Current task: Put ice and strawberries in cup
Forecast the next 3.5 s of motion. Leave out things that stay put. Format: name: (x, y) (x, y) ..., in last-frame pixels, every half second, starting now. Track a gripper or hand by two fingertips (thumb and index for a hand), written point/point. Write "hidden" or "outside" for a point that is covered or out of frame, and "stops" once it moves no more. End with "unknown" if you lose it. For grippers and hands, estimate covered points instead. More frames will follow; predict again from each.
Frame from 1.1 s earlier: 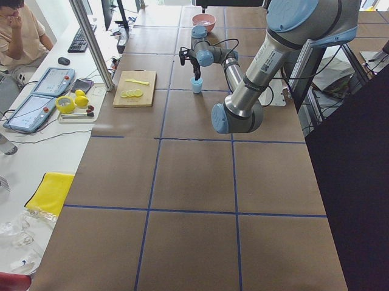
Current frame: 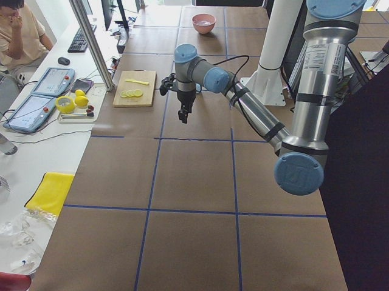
person's hand: (19, 16)/(16, 12) (27, 26)/(31, 28) (27, 25)/(30, 29) (25, 24)/(28, 27) (25, 23)/(27, 26) outside outside outside
robot's left gripper: (185, 124)/(189, 114) (168, 183)/(175, 169) (163, 200)/(172, 179) (167, 204)/(174, 182) (166, 203)/(173, 182) (170, 207)/(175, 185) stops

